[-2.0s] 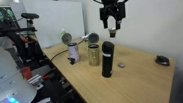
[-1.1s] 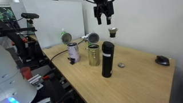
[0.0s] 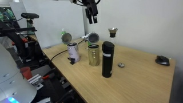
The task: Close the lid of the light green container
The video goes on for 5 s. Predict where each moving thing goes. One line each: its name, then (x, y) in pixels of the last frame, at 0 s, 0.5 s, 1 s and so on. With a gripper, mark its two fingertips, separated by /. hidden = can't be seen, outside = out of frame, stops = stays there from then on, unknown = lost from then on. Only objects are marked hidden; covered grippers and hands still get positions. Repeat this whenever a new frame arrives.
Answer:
gripper: (96, 23)/(91, 24) (93, 25)/(88, 26) (93, 25)/(88, 26) (91, 25)/(87, 26) (92, 28)/(90, 29) (92, 30)/(92, 30) (94, 31)/(94, 30) (95, 32)/(95, 30) (94, 33)/(94, 32) stops

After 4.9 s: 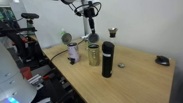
gripper: (94, 34)/(94, 33) (94, 34)/(94, 34) (94, 34)/(94, 34) (94, 34)/(94, 34) (94, 34)/(94, 34) (94, 34)/(94, 34) (94, 34)/(94, 34) (93, 34)/(93, 33) (93, 34)/(93, 33) (92, 36)/(92, 35) (91, 38)/(91, 37)

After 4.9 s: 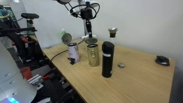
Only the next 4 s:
light green container's hinged lid: (91, 40) (91, 41) (93, 44) stops
gripper: (91, 38)/(91, 37) (91, 38)/(91, 37) (90, 42)/(90, 42) (88, 47)/(89, 47) (89, 46)/(89, 45) (90, 41)/(90, 41) (90, 38)/(90, 37) stops

